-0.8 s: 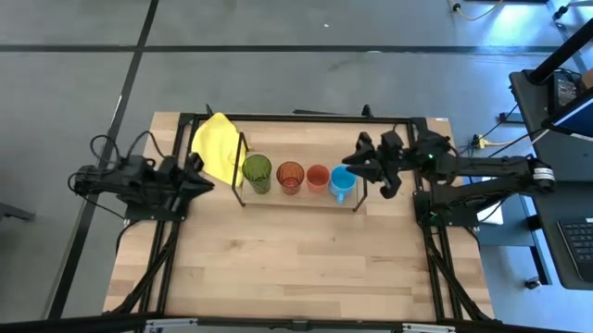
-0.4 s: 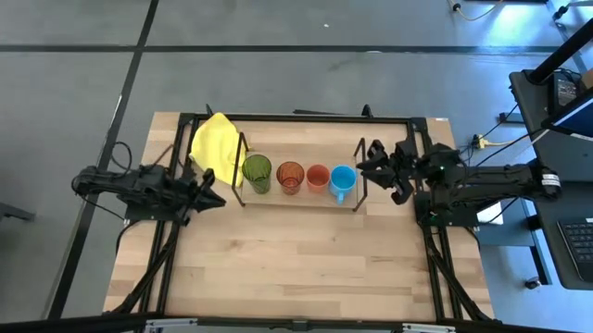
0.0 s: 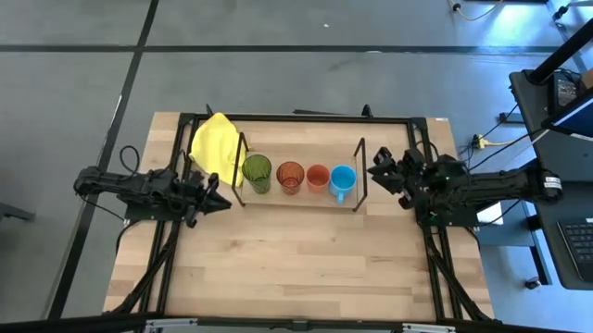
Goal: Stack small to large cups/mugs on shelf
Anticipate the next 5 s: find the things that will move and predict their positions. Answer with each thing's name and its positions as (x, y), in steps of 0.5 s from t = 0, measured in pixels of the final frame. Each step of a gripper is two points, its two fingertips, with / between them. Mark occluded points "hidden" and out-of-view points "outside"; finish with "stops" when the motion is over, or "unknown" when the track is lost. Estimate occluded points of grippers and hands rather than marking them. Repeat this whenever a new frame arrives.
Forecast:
robot's right gripper: (373, 177)/(369, 170) (373, 178)/(370, 172) (398, 162)/(395, 156) (394, 168)/(391, 162) (382, 179)/(380, 172) (376, 184)/(375, 177) stops

